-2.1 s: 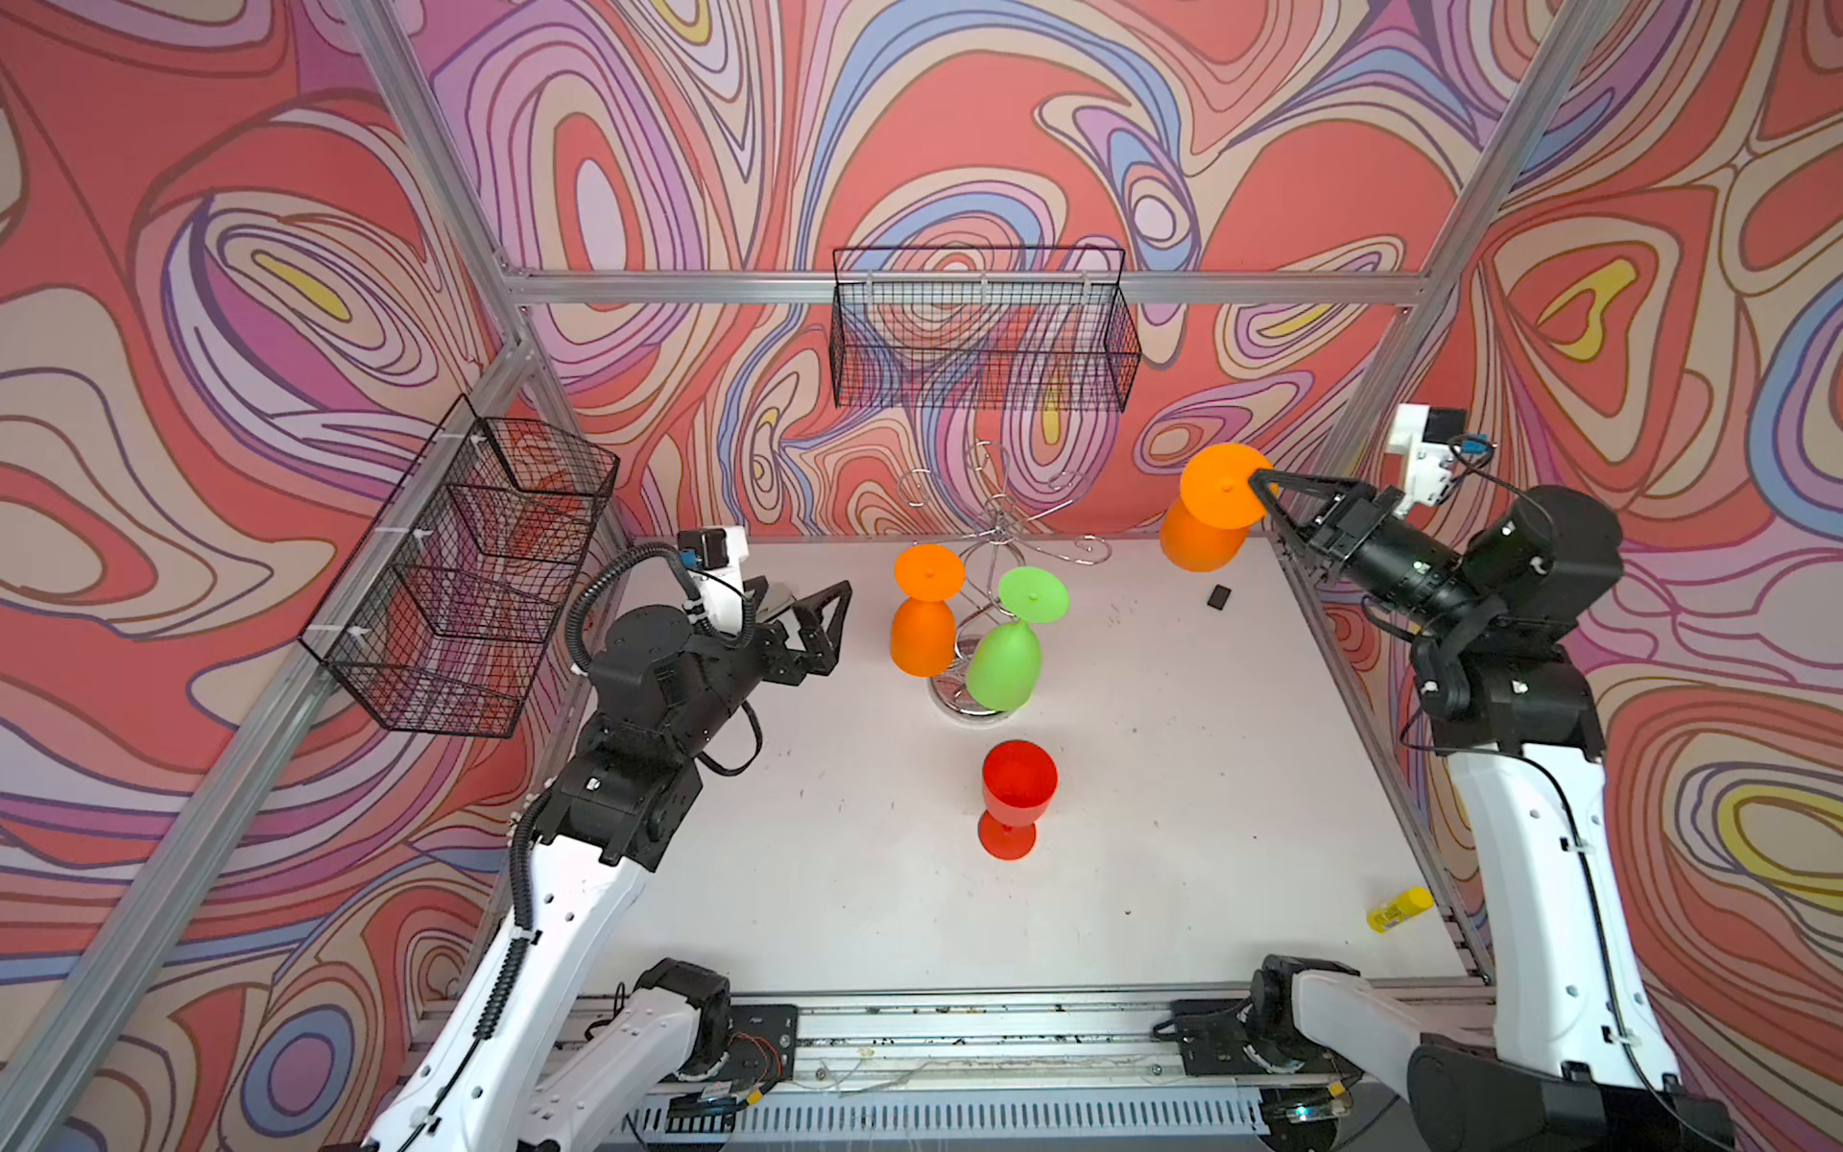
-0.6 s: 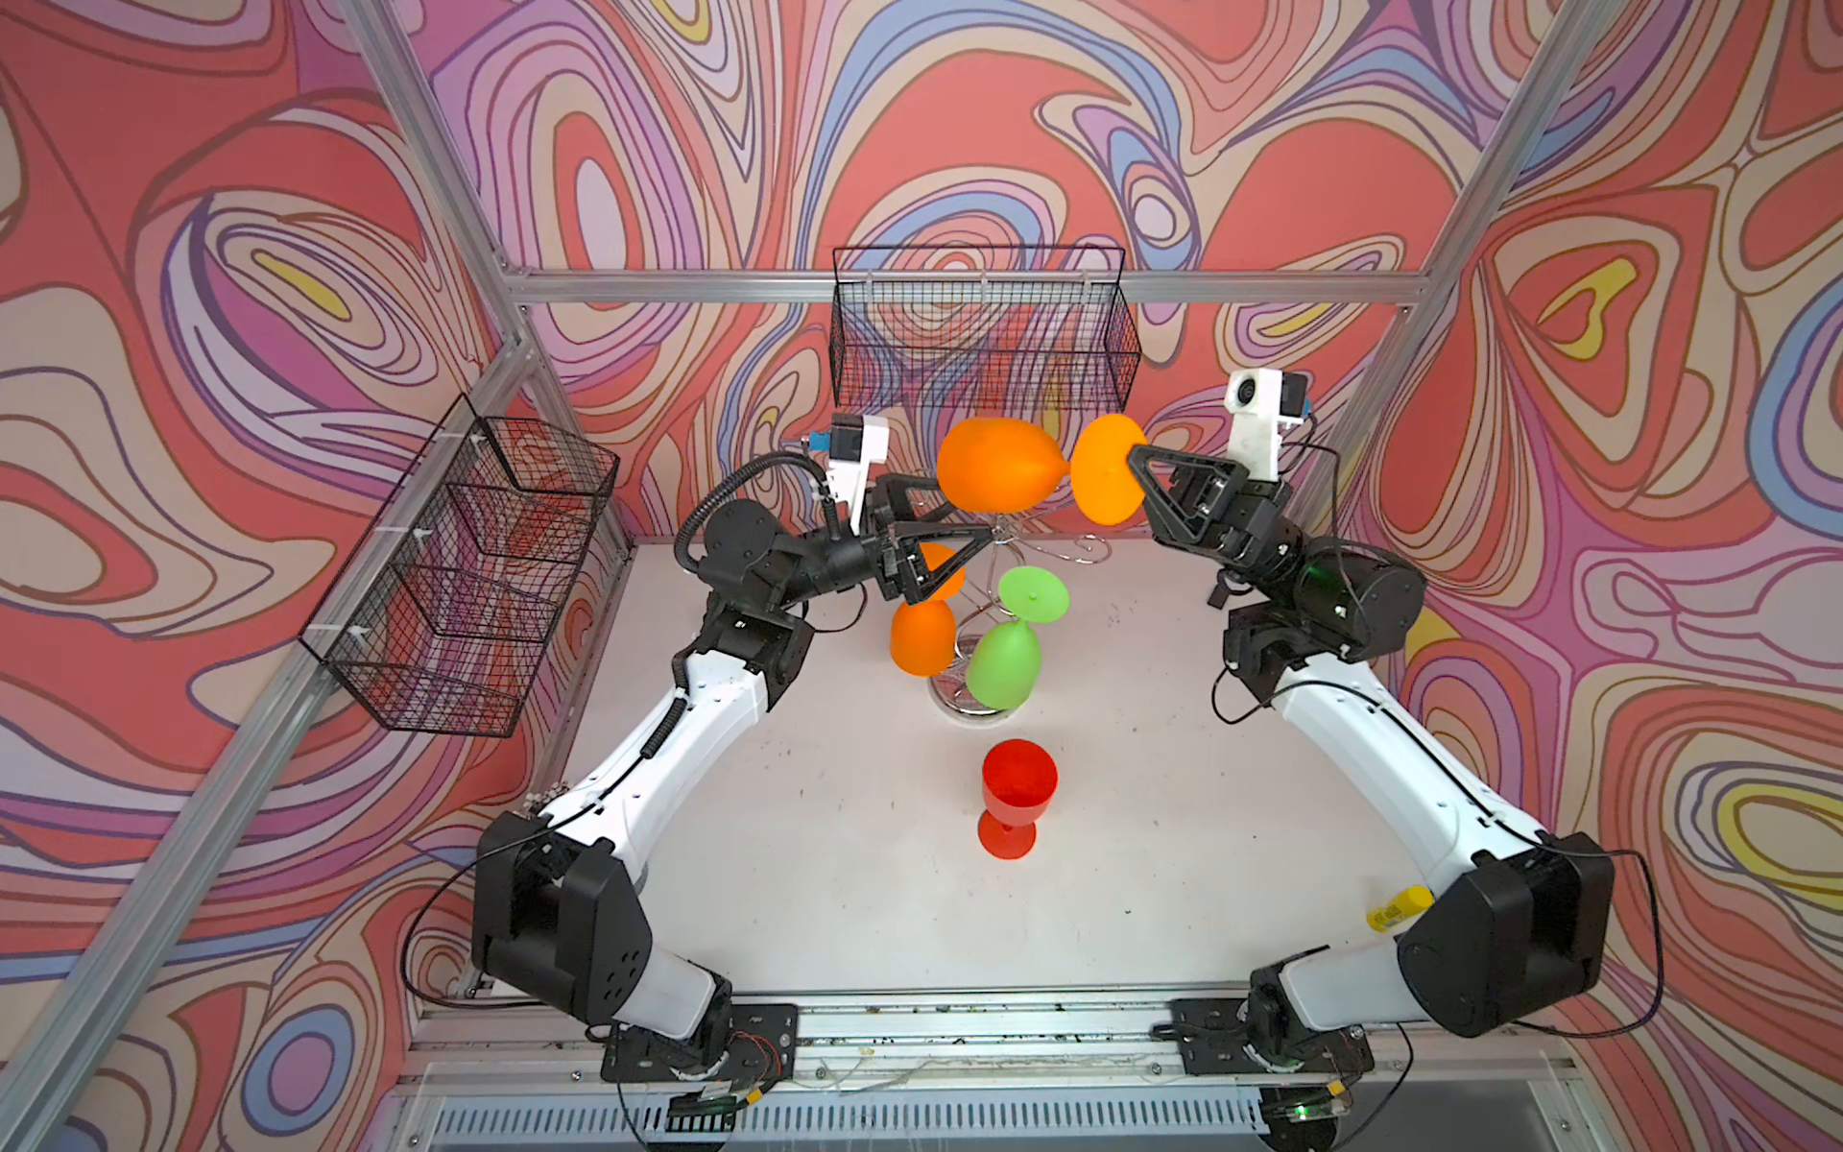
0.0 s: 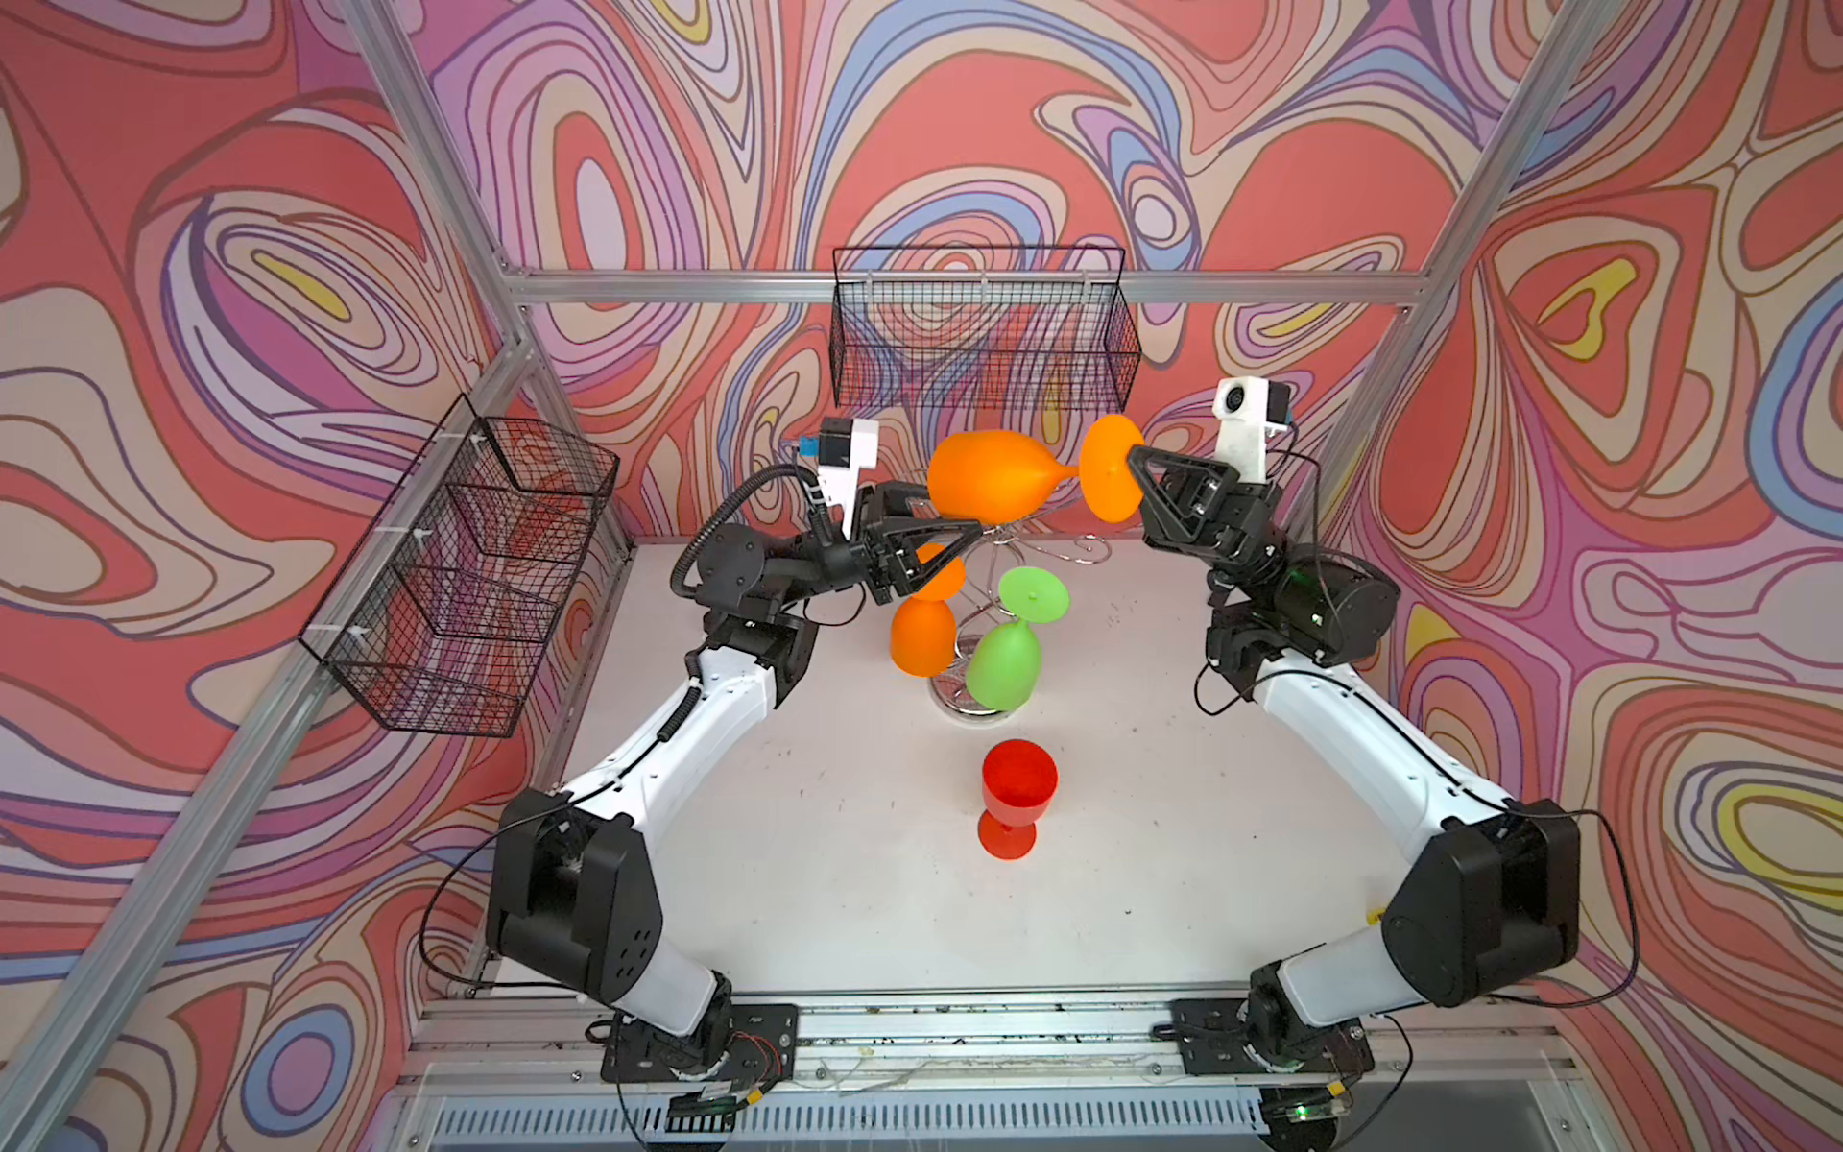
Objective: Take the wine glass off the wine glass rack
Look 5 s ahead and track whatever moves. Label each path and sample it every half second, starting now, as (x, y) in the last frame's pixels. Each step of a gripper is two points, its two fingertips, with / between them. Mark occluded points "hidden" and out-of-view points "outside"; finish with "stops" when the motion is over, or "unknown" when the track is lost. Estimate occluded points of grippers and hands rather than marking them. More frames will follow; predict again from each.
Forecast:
orange wine glass: (1022, 472) (1014, 485) (1005, 498) (1029, 527) (1105, 666) (1130, 741) (1125, 775) (1117, 792) hidden hidden (1103, 801)
robot's left gripper: (978, 502)/(980, 530) (983, 536)/(982, 544) (974, 550)/(974, 552) (982, 570)/(982, 573) (1064, 704)/(1065, 707) (1101, 746)/(1102, 749) (1092, 778)/(1092, 781) (1093, 798)/(1093, 801) (1088, 804)/(1088, 807) (1084, 803)/(1083, 810) (1083, 785)/(1079, 821)
robot's right gripper: (1130, 452)/(1130, 452) (1133, 444)/(1133, 444) (1127, 444)/(1102, 448) (1196, 448)/(1206, 456) (1293, 504)/(1349, 540) (1324, 535)/(1398, 578) (1371, 545)/(1448, 597) (1363, 552)/(1439, 602) (1355, 552)/(1430, 602) (1345, 556)/(1418, 603) (1341, 556)/(1412, 602)

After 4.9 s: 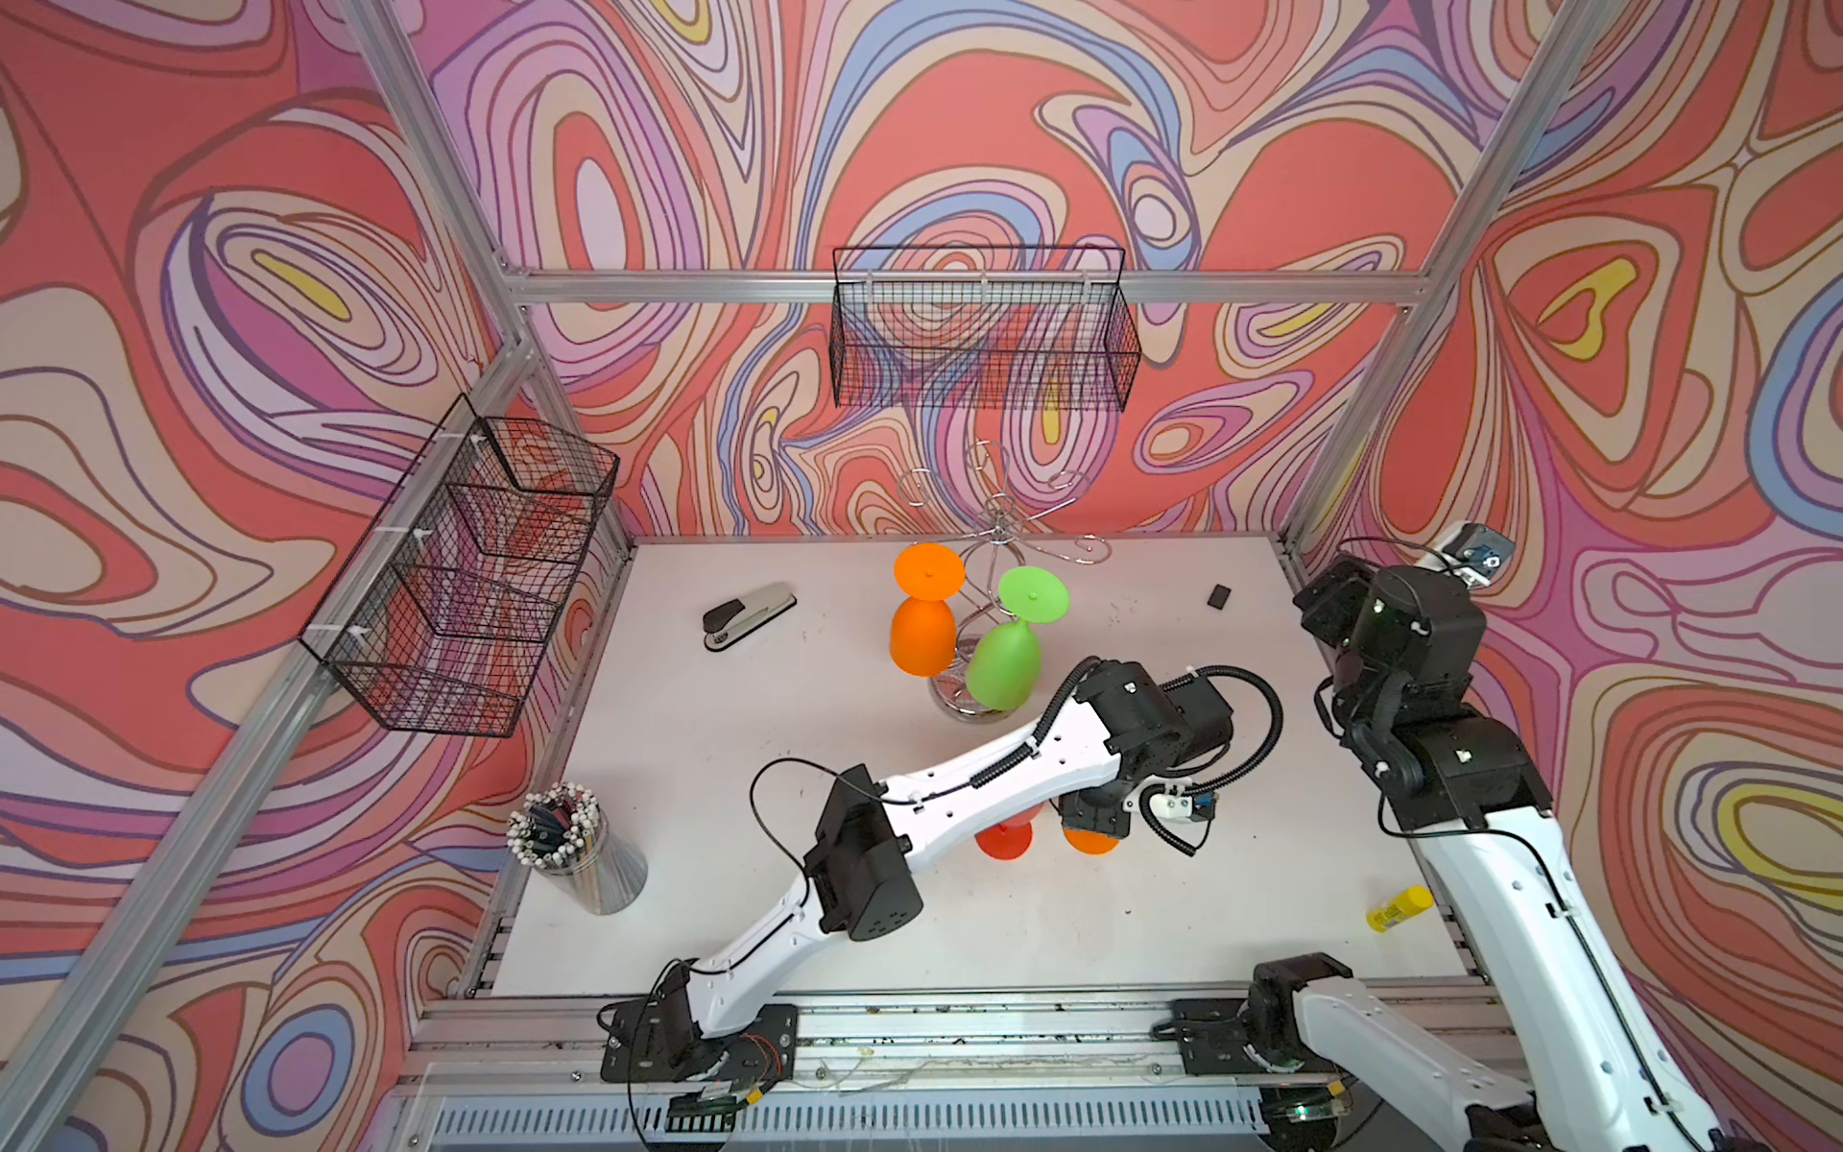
robot's left gripper: (1083, 791)/(1080, 817) (1089, 759)/(1083, 819) (1093, 732)/(1088, 805) (1072, 660)/(1092, 750) (851, 546)/(927, 584) (766, 550)/(842, 547) (781, 544)/(853, 543) stops
robot's right gripper: (1342, 556)/(1414, 602) (1335, 556)/(1406, 601) (1326, 555)/(1395, 599) (1288, 550)/(1351, 587) (1160, 545)/(1194, 567) (1100, 563)/(1116, 584) (1060, 581)/(1074, 597) (1047, 586)/(1057, 597) (1049, 584)/(1053, 589) stops

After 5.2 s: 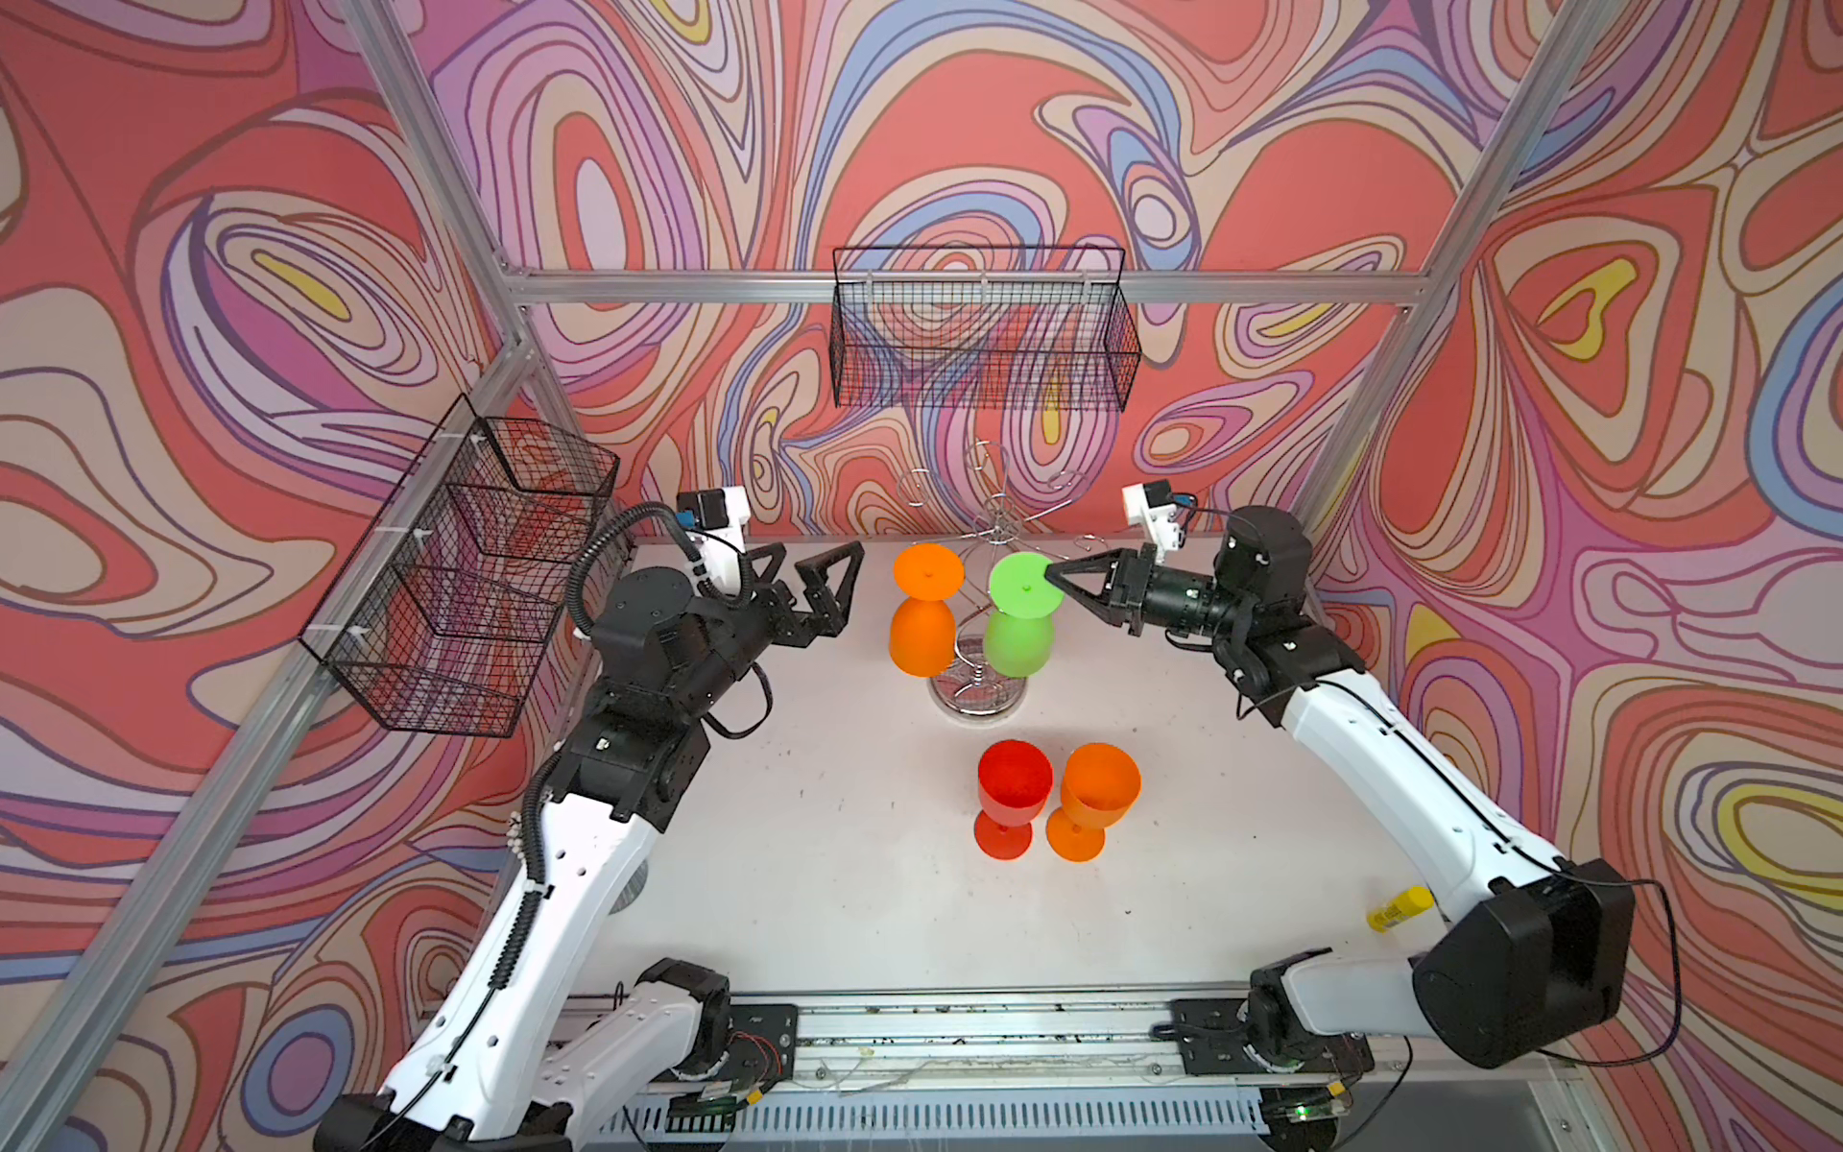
green wine glass: (1019, 613) (1014, 608) (1002, 613) (1002, 619) (994, 611) (994, 604) (1011, 596) (1040, 592) (1108, 574) (1120, 533) (1086, 481)
robot's left gripper: (783, 547)/(855, 548) (781, 547)/(853, 548) (779, 546)/(851, 548) (779, 548)/(851, 549) (778, 550)/(851, 551) (780, 553)/(851, 554) (780, 553)/(852, 555) (781, 553)/(853, 556) (781, 553)/(852, 557) (804, 550)/(870, 561) (918, 522)/(936, 542)
robot's right gripper: (1047, 572)/(1047, 572) (1044, 563)/(1044, 563) (1035, 564)/(1035, 564) (1033, 570)/(1033, 570) (1022, 561)/(1022, 561) (1018, 558)/(1018, 558) (1026, 554)/(1026, 554) (1062, 551)/(1062, 551) (1127, 546)/(1127, 546) (1205, 505)/(1205, 505) (1170, 451)/(1170, 451)

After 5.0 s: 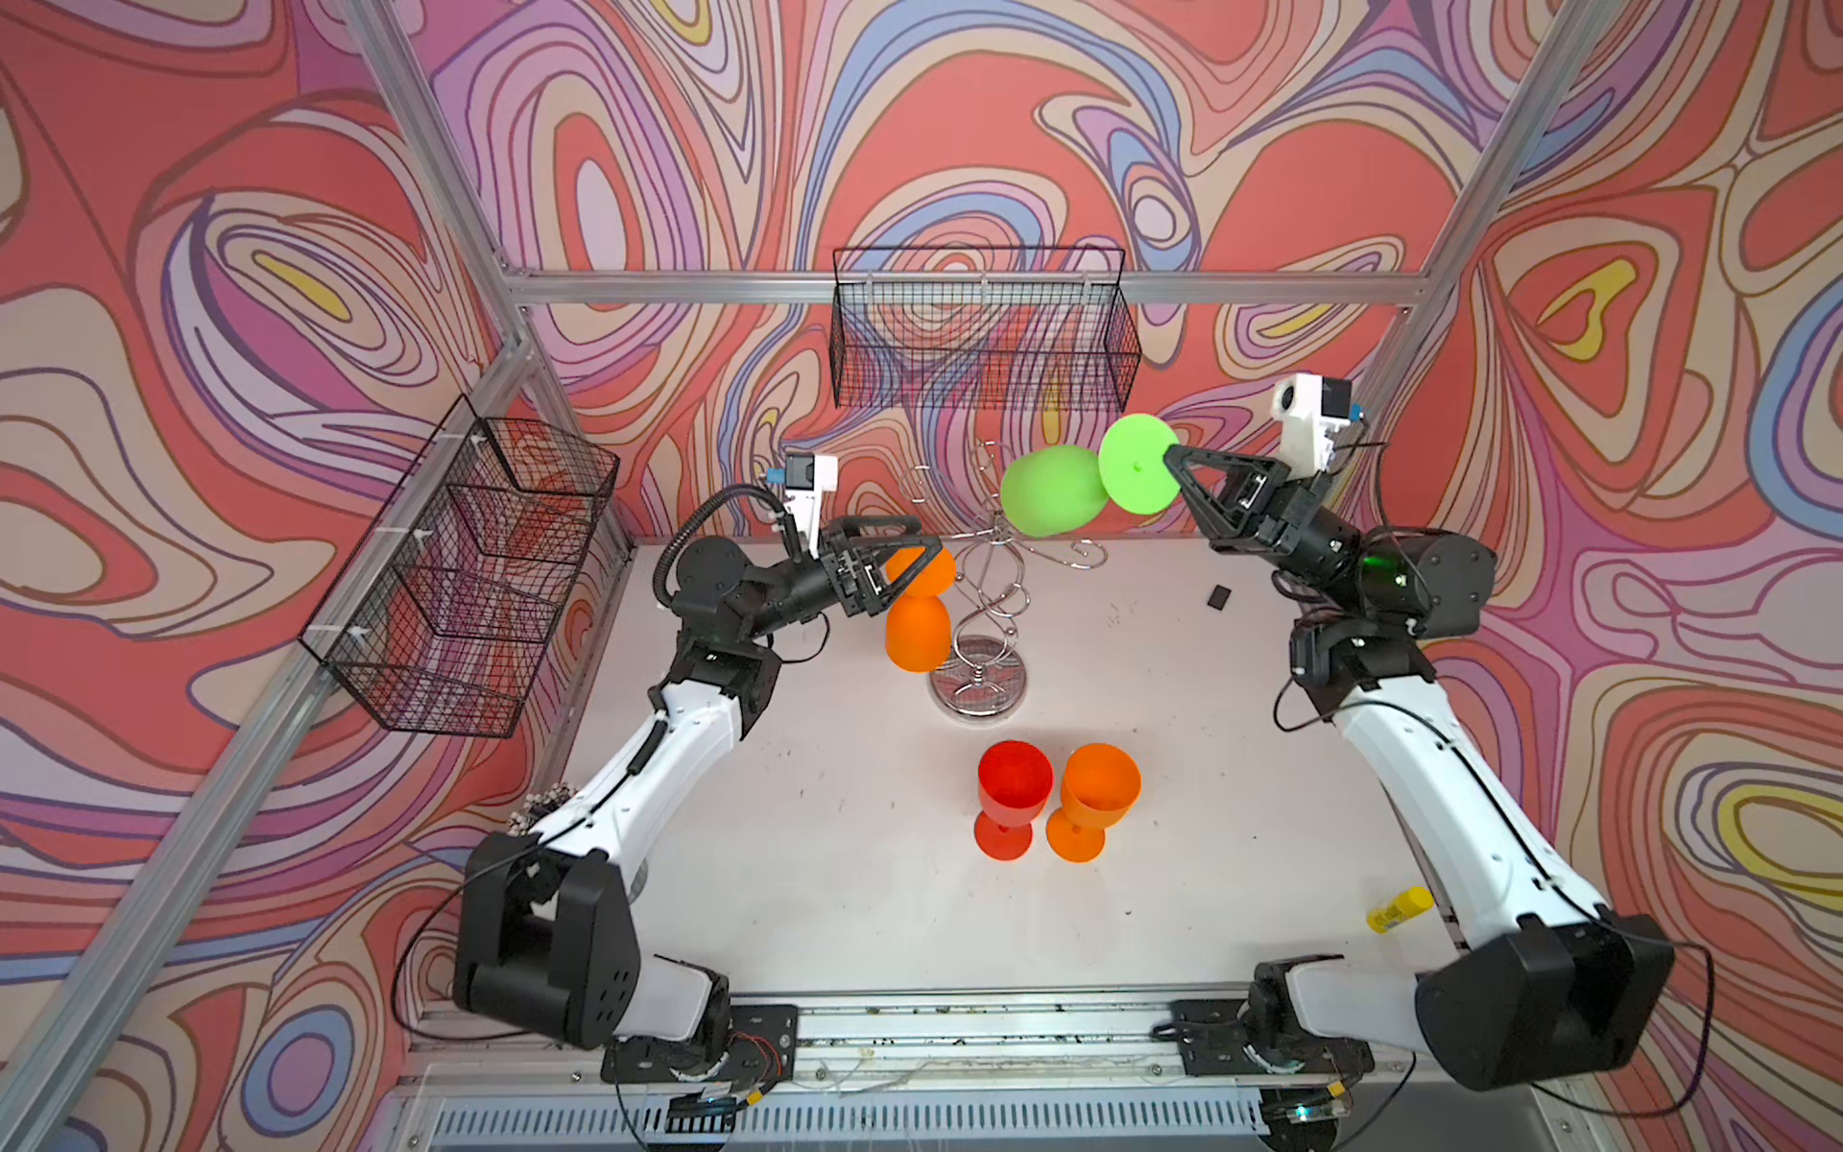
green wine glass: (1086, 481) (1055, 480) (1019, 489) (1001, 503) (986, 528) (887, 593) (858, 755) (898, 795) (919, 789) stops
robot's left gripper: (918, 522)/(936, 542) (958, 489)/(950, 532) (982, 514)/(974, 542) (971, 544)/(970, 547) (956, 575)/(955, 578) (875, 640)/(876, 643) (845, 781)/(847, 783) (890, 814)/(892, 816) (917, 809)/(919, 811) (928, 803)/(929, 805) (921, 796)/(938, 815)
robot's right gripper: (1170, 451)/(1170, 451) (1165, 458)/(1165, 458) (1134, 461)/(1134, 461) (1137, 462)/(1113, 464) (1179, 434)/(1181, 445) (1207, 529)/(1245, 546) (1221, 544)/(1263, 562) (1220, 550)/(1263, 567) stops

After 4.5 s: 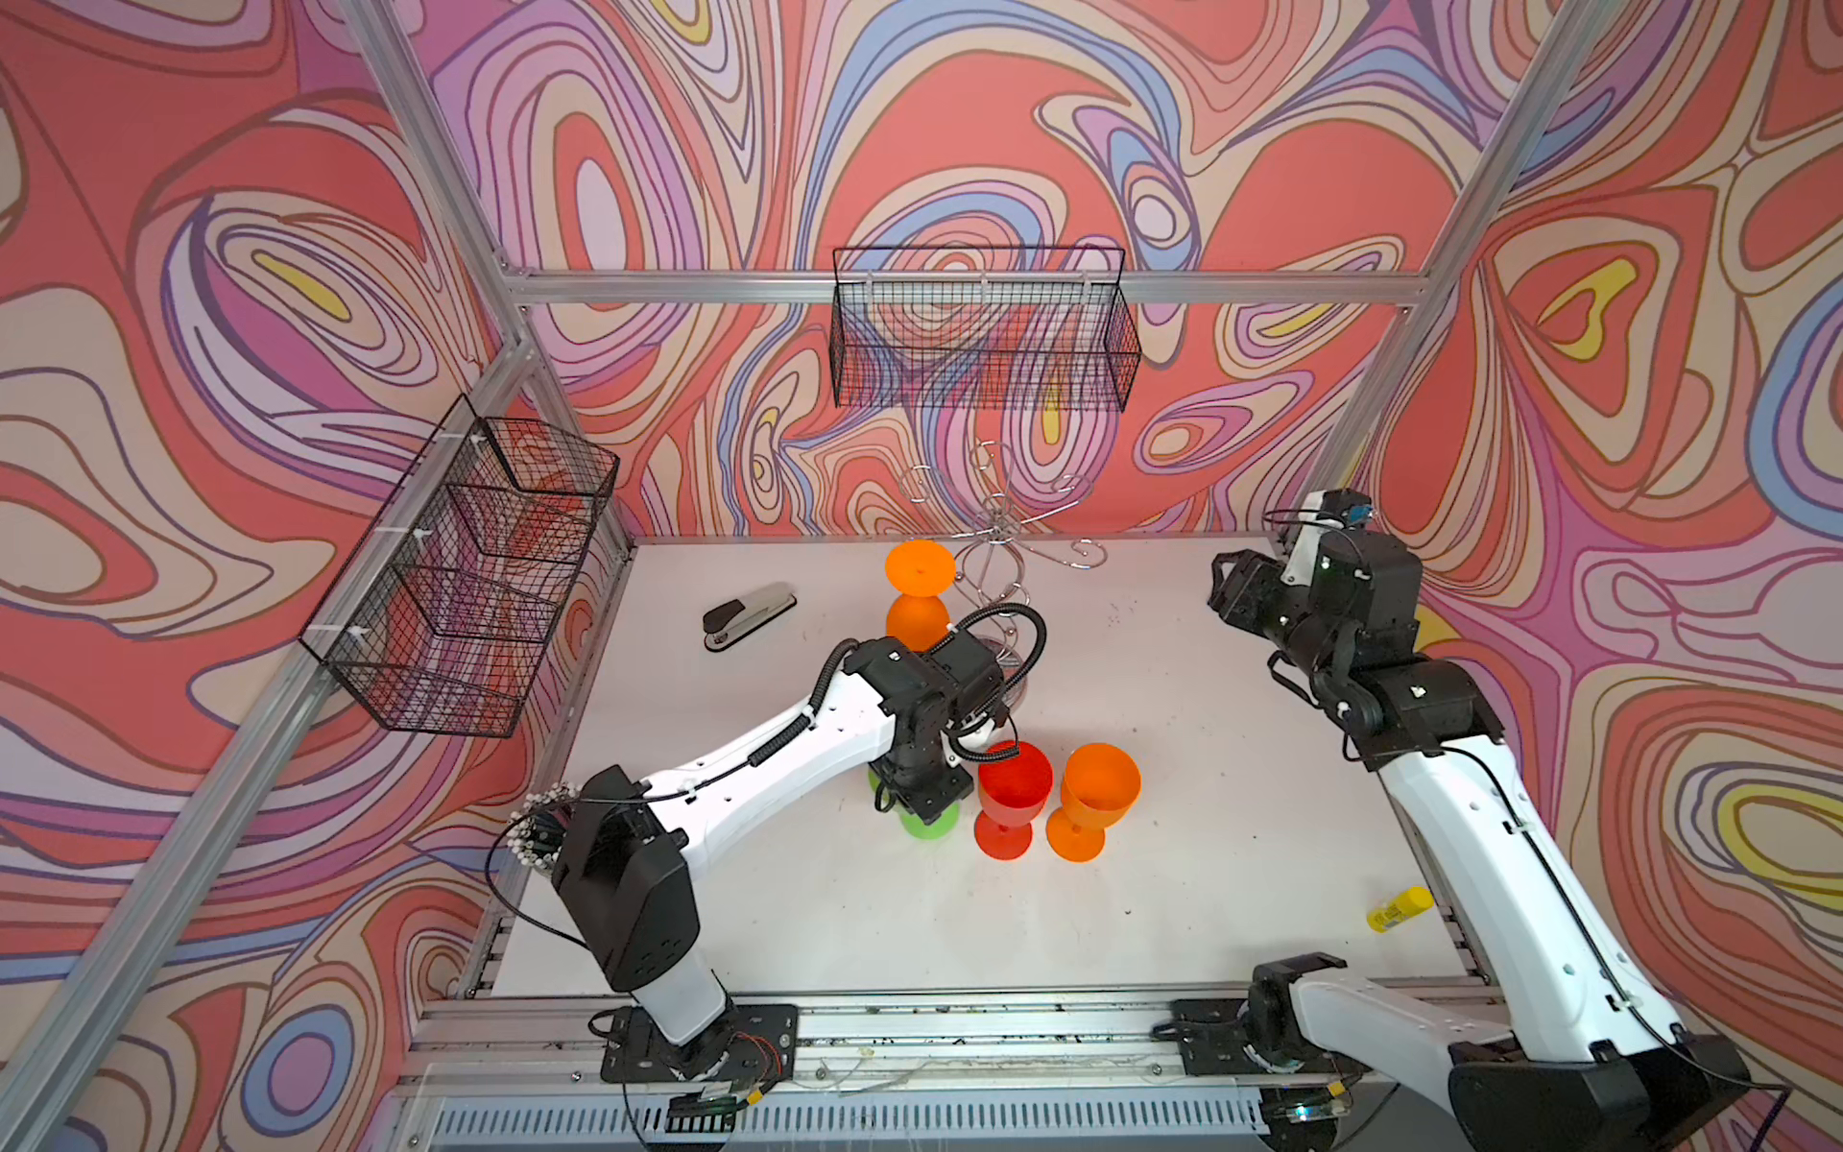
robot's left gripper: (928, 803)/(929, 805) (921, 796)/(938, 815) (907, 754)/(951, 805) (800, 628)/(858, 645) (844, 594)/(859, 569) (858, 582)/(869, 556) (874, 585)/(884, 561) (890, 588)/(899, 568) (898, 584)/(904, 570) stops

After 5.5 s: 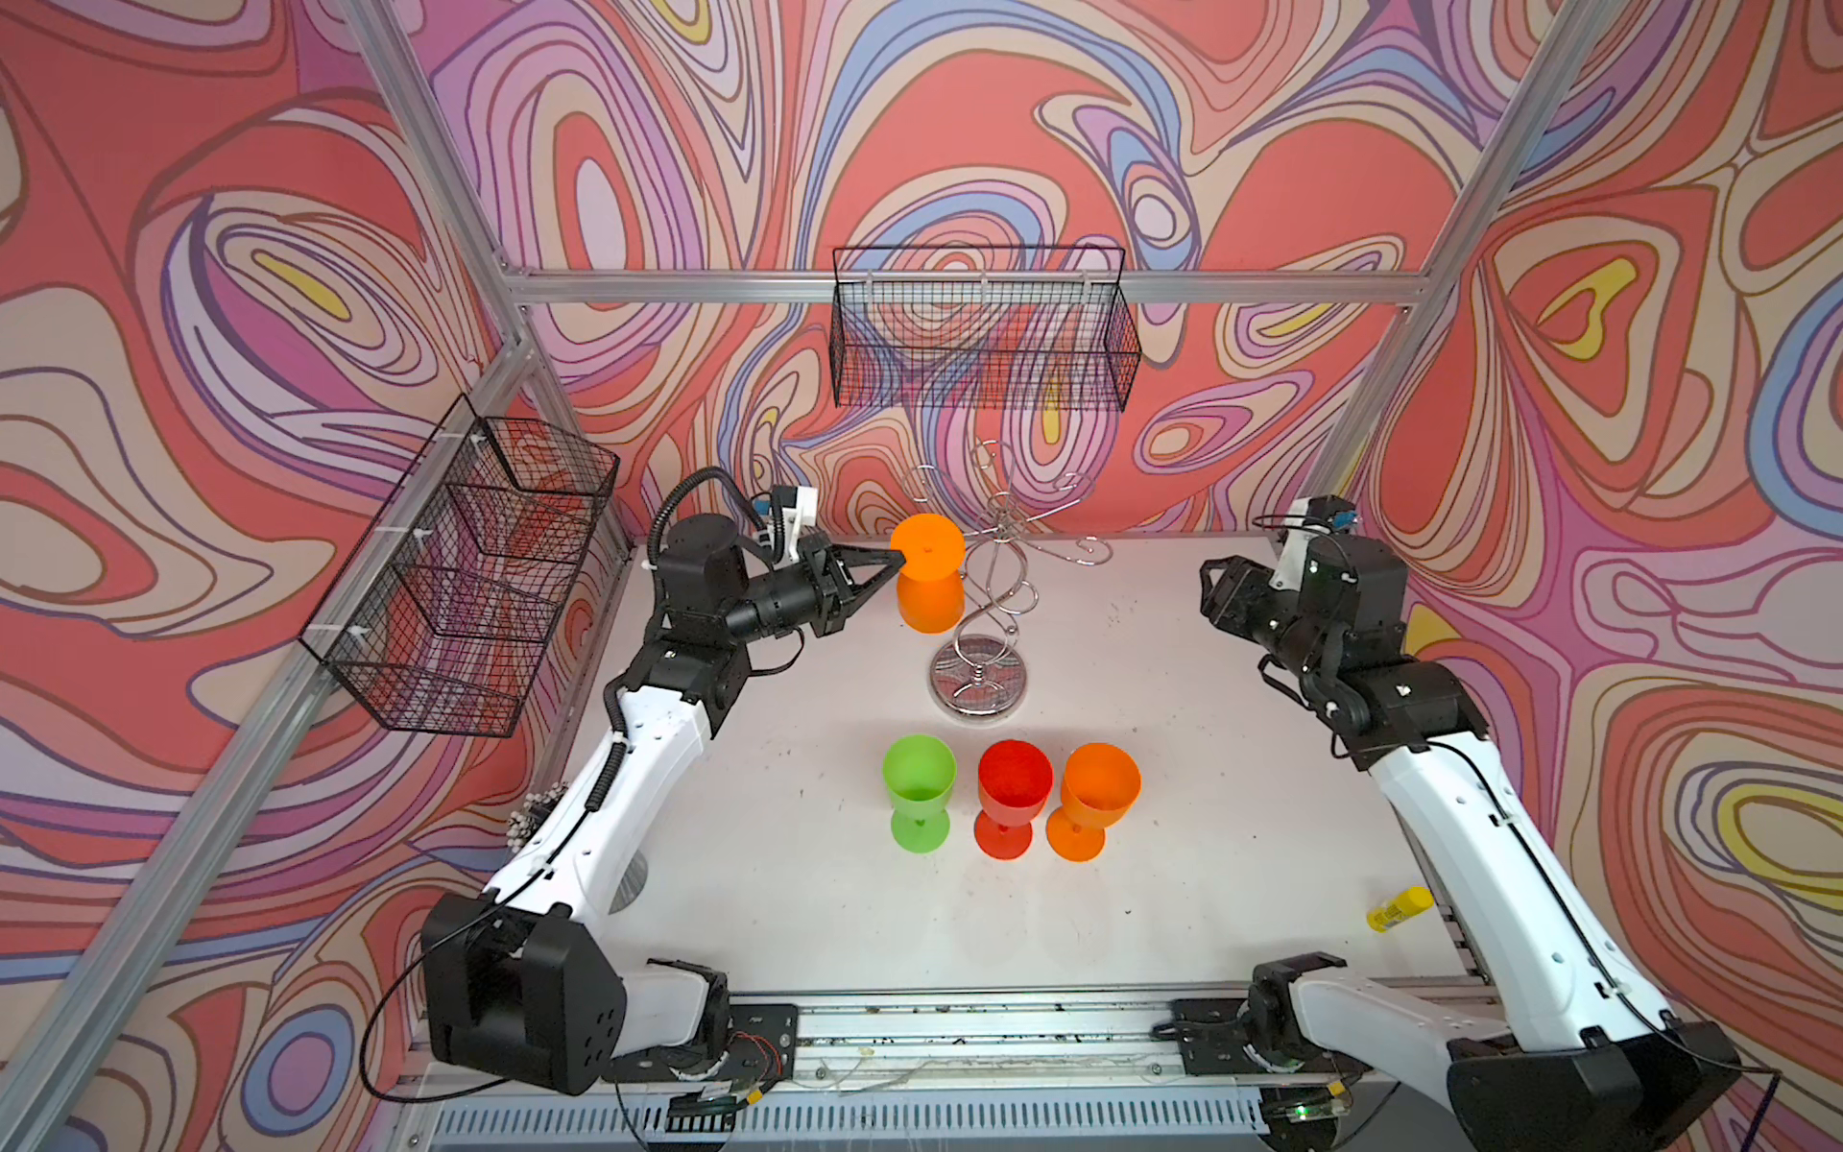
orange wine glass: (927, 573) (918, 578) (917, 570) (916, 562) (921, 559) (950, 573) (950, 600) (940, 608) (947, 578) (971, 490) (996, 469)
robot's left gripper: (901, 562)/(902, 561) (888, 569)/(888, 568) (888, 556)/(888, 554) (888, 540)/(888, 538) (895, 534)/(896, 532) (927, 545)/(927, 543) (923, 575)/(923, 573) (900, 603)/(900, 601) (896, 584)/(896, 583) (903, 502)/(902, 501) (920, 483)/(919, 483)
robot's right gripper: (1204, 566)/(1245, 582) (1201, 574)/(1242, 590) (1205, 575)/(1245, 590) (1206, 575)/(1247, 591) (1206, 578)/(1247, 593) (1208, 582)/(1250, 597) (1209, 582)/(1250, 597) (1189, 572)/(1227, 585) (1135, 551)/(1153, 551) (1116, 526)/(1104, 520) (1094, 518)/(1072, 502)

